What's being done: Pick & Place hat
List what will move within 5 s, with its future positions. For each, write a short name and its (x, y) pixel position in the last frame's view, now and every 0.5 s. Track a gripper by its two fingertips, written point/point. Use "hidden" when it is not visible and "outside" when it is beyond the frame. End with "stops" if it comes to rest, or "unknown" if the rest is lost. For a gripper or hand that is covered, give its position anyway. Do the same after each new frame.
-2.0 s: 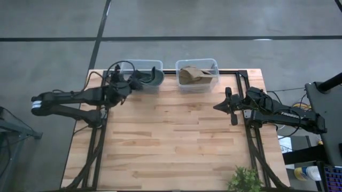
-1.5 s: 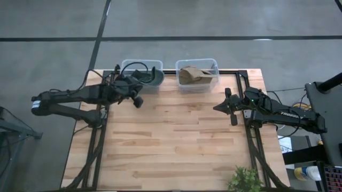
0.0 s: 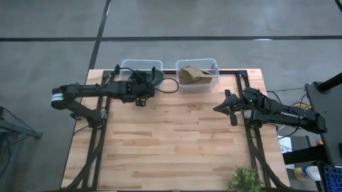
dark green cap: (147, 78) (144, 69) (141, 67) (144, 73) stops
robot's left gripper: (146, 82)/(146, 87) (145, 78)/(145, 78) (144, 76)/(144, 76) (146, 82)/(146, 83) (147, 76)/(148, 79) (153, 84)/(154, 87) (151, 97)/(151, 97) (147, 106)/(147, 106) (141, 110)/(141, 110) (137, 114)/(137, 114) (134, 109)/(134, 109)
robot's right gripper: (213, 110)/(213, 110) (213, 110)/(213, 110) (213, 110)/(213, 110) (213, 110)/(213, 110) (213, 110)/(213, 110) (212, 109)/(212, 109) (212, 106)/(212, 106) (212, 107)/(212, 107) (218, 111)/(218, 111) (220, 114)/(220, 114) (217, 108)/(217, 108)

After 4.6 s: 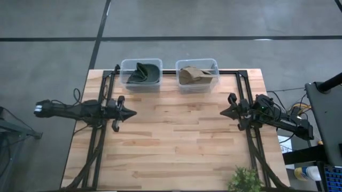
robot's right gripper: (220, 114)/(220, 114) (217, 108)/(217, 108) (215, 108)/(215, 108) (213, 110)/(213, 110) (213, 110)/(213, 110) (213, 110)/(213, 110) (217, 107)/(217, 107) stops

